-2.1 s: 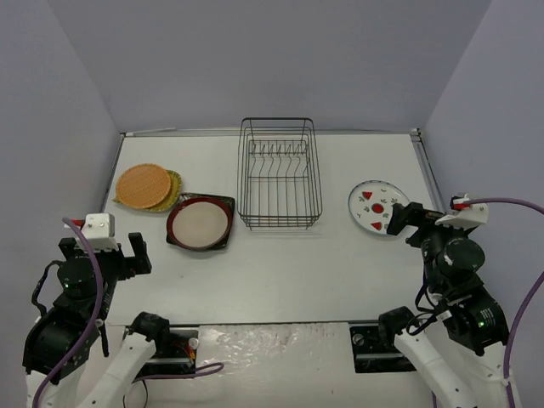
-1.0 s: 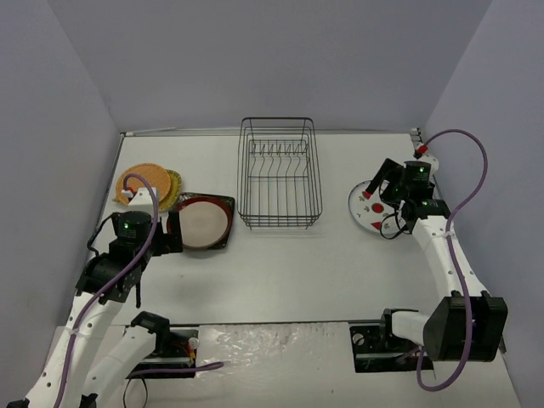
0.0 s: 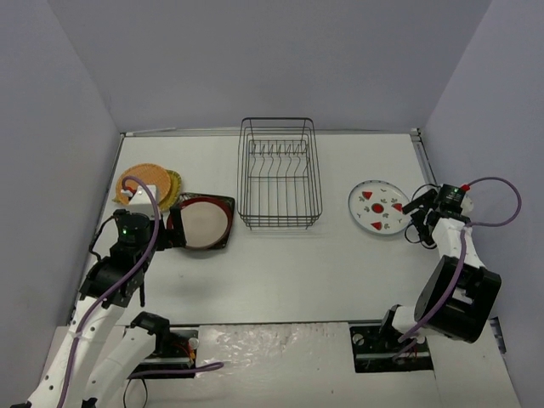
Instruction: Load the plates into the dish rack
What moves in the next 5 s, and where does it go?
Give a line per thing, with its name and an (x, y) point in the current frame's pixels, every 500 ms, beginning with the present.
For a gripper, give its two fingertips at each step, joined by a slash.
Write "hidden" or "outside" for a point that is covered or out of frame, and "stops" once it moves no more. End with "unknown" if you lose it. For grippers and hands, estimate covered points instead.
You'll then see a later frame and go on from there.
watermelon pattern plate: (379, 207) (379, 207) (380, 208) (384, 211) (389, 214) (390, 216) (390, 216) (390, 216) (390, 216) (389, 213) (394, 203)
robot's right gripper: (405, 213)/(418, 231) (405, 224)/(409, 229) (406, 226)/(406, 226) (410, 229)/(410, 229) (412, 236)/(412, 236) (411, 235)/(416, 244) (404, 224)/(413, 239) (396, 224)/(406, 240) (400, 227)/(405, 235) (404, 225)/(405, 229) (409, 216)/(410, 217)

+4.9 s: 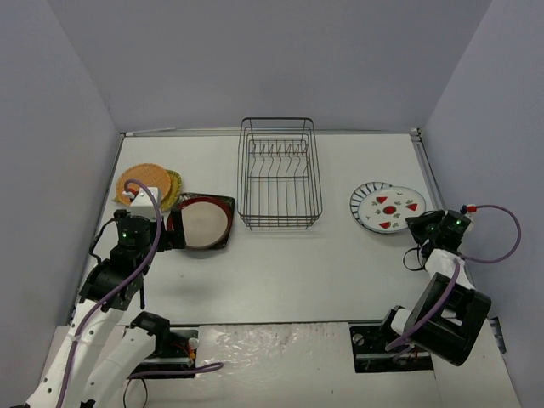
watermelon pattern plate: (392, 210) (389, 181) (355, 146) (337, 141) (322, 140) (311, 144) (308, 148) stops
robot's right gripper: (408, 219)/(409, 220) (420, 183)/(421, 184) (375, 138)/(376, 138) (330, 127)/(332, 127) (324, 126)/(326, 126) (316, 135)/(317, 135) (302, 136)/(322, 136) (374, 128)/(400, 141) (409, 210)/(420, 225) (402, 221)/(406, 228) (399, 223)/(400, 224)

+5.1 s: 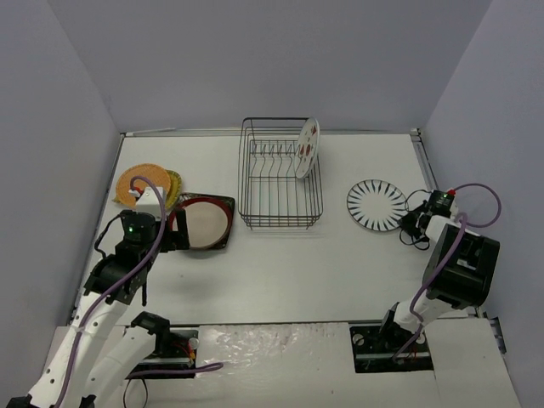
blue striped white plate: (377, 205) (371, 214) (359, 222) (359, 224) (358, 224) (353, 227) (329, 245) (306, 267) (279, 275) stops
robot's left gripper: (152, 229)/(185, 229) (160, 229)/(192, 231) (161, 229)/(193, 231) (161, 229)/(193, 231) (161, 229)/(193, 230) (161, 229)/(193, 231) (160, 229)/(193, 230) (167, 231)/(198, 231) (185, 248)/(213, 243) (222, 269)/(246, 266) (242, 274)/(253, 272)
robot's right gripper: (399, 223)/(400, 224) (397, 227)/(398, 228) (381, 243)/(381, 243) (382, 238)/(390, 248) (372, 222)/(381, 227) (339, 240)/(345, 241) (307, 260)/(312, 260) (274, 272)/(279, 272) (248, 268)/(256, 265) (282, 254)/(308, 251) (297, 257)/(324, 256)

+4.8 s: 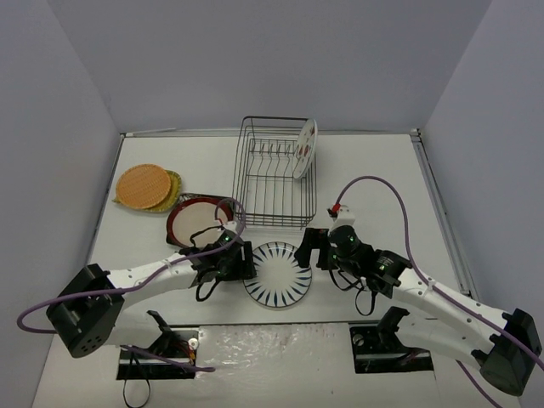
blue striped white plate: (277, 275) (274, 273) (271, 271) (269, 271) (270, 269) (272, 268) (275, 268) (286, 271) (300, 262) (297, 193) (293, 140)
robot's left gripper: (238, 275)/(255, 273) (248, 275)/(248, 275) (239, 274)/(239, 274) (238, 278)/(238, 278) (242, 279)/(242, 278) (243, 284)/(243, 284) (249, 286)/(249, 286) (250, 288)/(253, 285) (236, 276)/(259, 261) (187, 235)/(219, 226) (159, 226)/(192, 221)
robot's right gripper: (295, 254)/(322, 253) (302, 261)/(327, 262) (304, 275)/(326, 281) (289, 274)/(305, 283) (284, 268)/(298, 278) (282, 264)/(293, 274) (285, 267)/(292, 273) (297, 268)/(298, 269) (315, 265)/(317, 266) (308, 202)/(310, 202) (303, 124)/(305, 124)

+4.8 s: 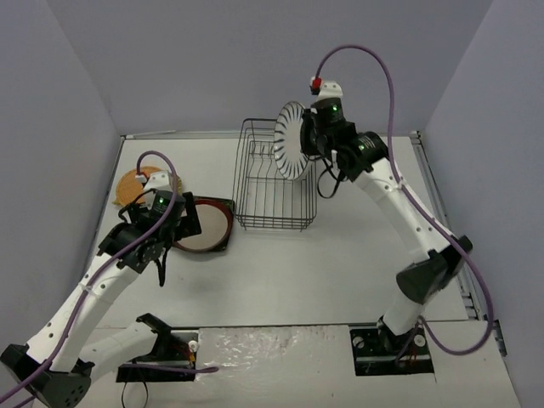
red rimmed cream plate: (200, 224) (200, 224) (200, 224) (200, 224) (200, 224) (200, 224) (200, 224) (200, 224) (199, 224) (193, 228) (187, 217)
robot's left gripper: (159, 227)/(192, 220) (155, 232)/(188, 229) (154, 236)/(187, 233) (154, 236)/(187, 232) (157, 237)/(189, 231) (158, 244)/(185, 229) (178, 250)/(194, 236) (185, 253)/(194, 243) (185, 248)/(187, 246) (172, 240)/(172, 239) (164, 230)/(164, 230)
robot's right gripper: (303, 137)/(306, 137) (300, 132)/(302, 132) (299, 139)/(301, 139) (293, 140)/(306, 141) (290, 125)/(317, 128) (279, 149)/(305, 146) (270, 200)/(290, 195) (270, 201)/(289, 195) (270, 203)/(289, 197) (254, 204)/(272, 196) (223, 204)/(239, 199)

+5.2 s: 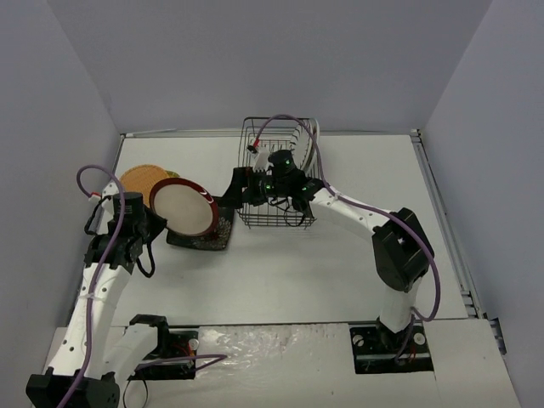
red rimmed cream plate: (184, 207) (188, 201) (194, 195) (199, 194) (207, 194) (250, 166) (293, 132) (293, 133) (286, 142) (285, 148) (287, 148)
robot's left gripper: (160, 220)/(161, 219) (161, 215)/(162, 215) (168, 210)/(169, 209) (173, 209)/(174, 208) (178, 213)/(181, 209) (162, 215)/(186, 198) (137, 225)/(168, 214) (138, 234)/(169, 225) (139, 235)/(170, 225) (140, 235)/(171, 225) (152, 233)/(183, 226)
robot's right gripper: (218, 203)/(235, 199) (211, 200)/(227, 198) (209, 198)/(223, 197) (217, 191)/(221, 192) (231, 186)/(232, 186) (259, 176)/(262, 175) (310, 123)/(314, 123) (297, 133)/(301, 133) (295, 134)/(298, 134) (291, 142)/(294, 142) (278, 139)/(303, 141)

